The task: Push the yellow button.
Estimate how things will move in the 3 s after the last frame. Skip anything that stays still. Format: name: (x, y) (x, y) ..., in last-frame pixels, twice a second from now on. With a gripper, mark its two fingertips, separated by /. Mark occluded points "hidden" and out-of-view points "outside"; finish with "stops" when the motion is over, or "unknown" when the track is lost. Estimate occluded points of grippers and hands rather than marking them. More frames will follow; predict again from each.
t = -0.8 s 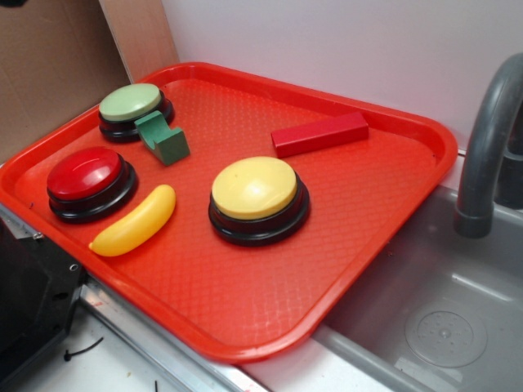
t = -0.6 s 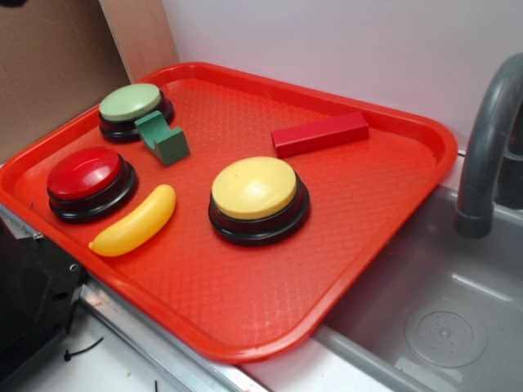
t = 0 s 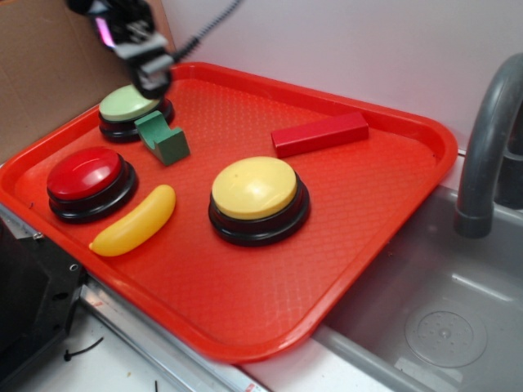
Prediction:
robot's right gripper: (129, 51)/(159, 83) (217, 138)/(226, 178) (218, 174)/(222, 217) (218, 140)/(222, 181) (236, 121)/(238, 165) (209, 99)/(211, 143) (186, 82)/(189, 124)

